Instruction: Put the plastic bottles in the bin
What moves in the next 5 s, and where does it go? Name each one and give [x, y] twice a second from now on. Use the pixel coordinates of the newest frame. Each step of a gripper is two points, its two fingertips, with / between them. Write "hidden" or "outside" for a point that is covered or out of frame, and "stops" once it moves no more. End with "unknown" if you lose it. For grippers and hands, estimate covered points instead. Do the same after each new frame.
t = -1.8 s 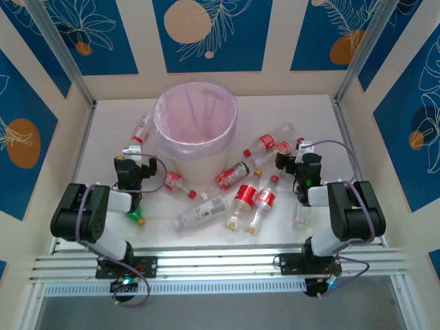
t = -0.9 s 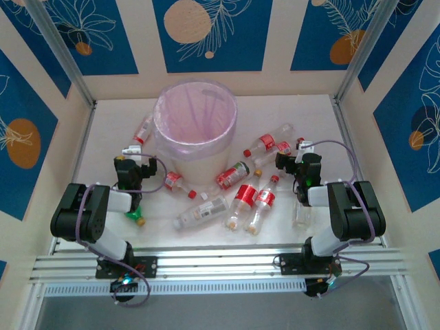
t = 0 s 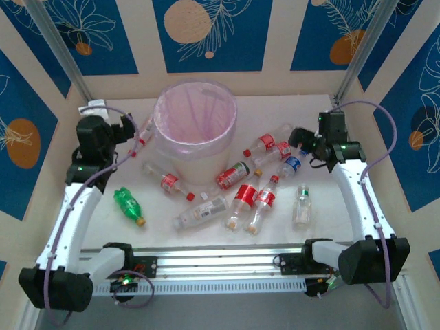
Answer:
clear bottle with white cap: [302, 208] [302, 208] [300, 207] [297, 206] [295, 174] [265, 130] [214, 108] [201, 124] [201, 137] hidden hidden
robot's left gripper: [94, 123]/[124, 116] [139, 114]/[161, 110] [153, 123]/[172, 120] [157, 126]/[174, 124] [158, 124]/[175, 122] [159, 123]/[176, 121] stops
robot's right gripper: [297, 139]/[322, 148] [291, 193]/[315, 204] [290, 198]/[310, 208] [291, 202]/[304, 207] [298, 182]/[312, 189] [267, 118]/[282, 122] [197, 99]/[211, 99] [192, 125]/[205, 124] [194, 143]/[206, 141] [194, 150]/[209, 146] [190, 146]/[210, 140]

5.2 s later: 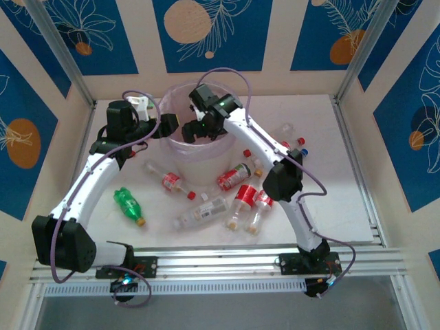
blue-label bottle: [291, 166] [291, 166] [291, 166] [291, 166] [296, 167] [300, 155] [302, 126] [250, 106] [208, 107] [203, 126] [203, 133]
cola bottle with red cap: [262, 206] [262, 206] [262, 206] [262, 206] [262, 206] [262, 206] [262, 206] [263, 207] [269, 210] [275, 213] [276, 213]
robot's right gripper: [190, 139]/[212, 132] [213, 106]/[240, 99] [290, 135]/[316, 143] [286, 159]/[303, 168] [286, 166]/[302, 175] [294, 168]/[307, 175] [291, 130]/[305, 136] [239, 113]/[253, 112] [202, 115]/[214, 112] [197, 137]/[209, 135] [199, 146]/[212, 144]

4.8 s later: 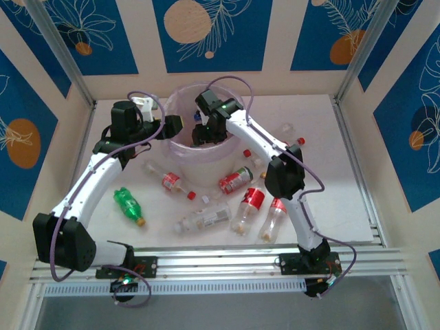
blue-label bottle: [203, 133] hidden hidden [206, 151] stops
cola bottle with red cap: [276, 213] [276, 213] [277, 213] [277, 213] [278, 213] [278, 213] [278, 213] [279, 210] [282, 203] [286, 182] [269, 129]
robot's right gripper: [199, 142]/[211, 140] [198, 148]/[213, 145] [195, 149]/[215, 144] [197, 127]/[219, 121] [230, 112]/[257, 107] [278, 184]/[303, 190] [273, 199]/[294, 209] [274, 204]/[292, 215] [278, 203]/[292, 211] [283, 172]/[296, 180] [280, 110]/[292, 116]

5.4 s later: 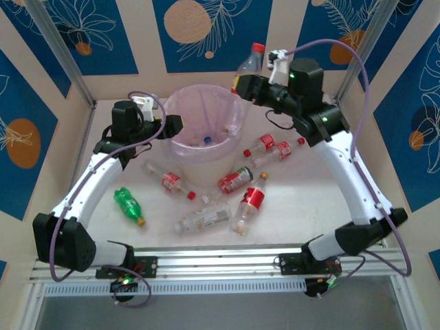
cola bottle with red cap: [243, 91] [203, 102] [198, 115] [196, 127] [199, 137] [202, 141] stops
robot's right gripper: [237, 82]/[247, 84] [196, 96]/[206, 95] [187, 119]/[196, 115] [191, 133]/[199, 129] [191, 142]/[204, 135] [189, 141]/[207, 131] [198, 108]/[220, 96] [252, 100]/[280, 100] [293, 125]/[312, 140] [280, 139]/[295, 153] [275, 147]/[291, 160]

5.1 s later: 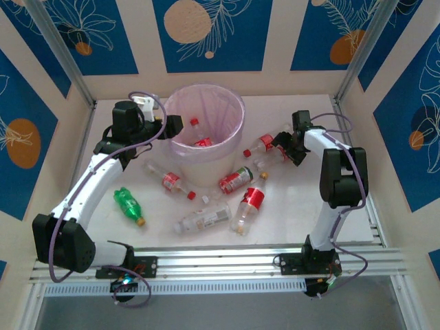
cola bottle with red cap: [278, 155] [284, 161] [288, 158] [292, 142] [296, 126] [283, 106] [239, 103] [210, 117] [203, 127] [199, 135] [196, 138]
cola bottle with yellow cap: [250, 205] [256, 209] [260, 211] [259, 211] [258, 210] [255, 209] [257, 210] stops
robot's right gripper: [277, 147]/[292, 160] [290, 155]/[304, 169] [290, 157]/[302, 169] [301, 147]/[310, 159] [307, 130]/[316, 143] [291, 87]/[301, 95] [236, 80]/[249, 84] [203, 103]/[216, 103] [193, 126]/[207, 123] [189, 131]/[209, 126] [188, 131]/[210, 124]

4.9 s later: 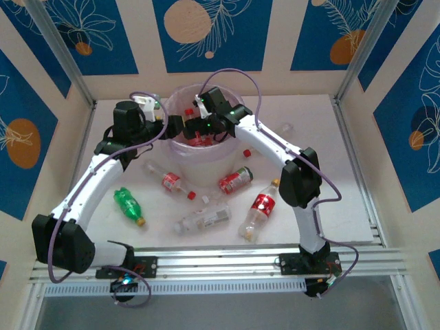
cola bottle with yellow cap: [259, 211] [259, 211] [259, 211] [259, 211] [259, 211] [260, 211] [262, 212] [274, 174] [287, 133] [247, 114] [209, 98]
robot's right gripper: [188, 132]/[210, 125] [191, 113]/[214, 106] [230, 98]/[255, 99] [268, 154]/[290, 163] [259, 190]/[281, 202] [253, 198]/[274, 210] [258, 201]/[274, 210] [265, 182]/[279, 189] [282, 121]/[297, 127] [247, 72]/[262, 76] [194, 96]/[209, 96]

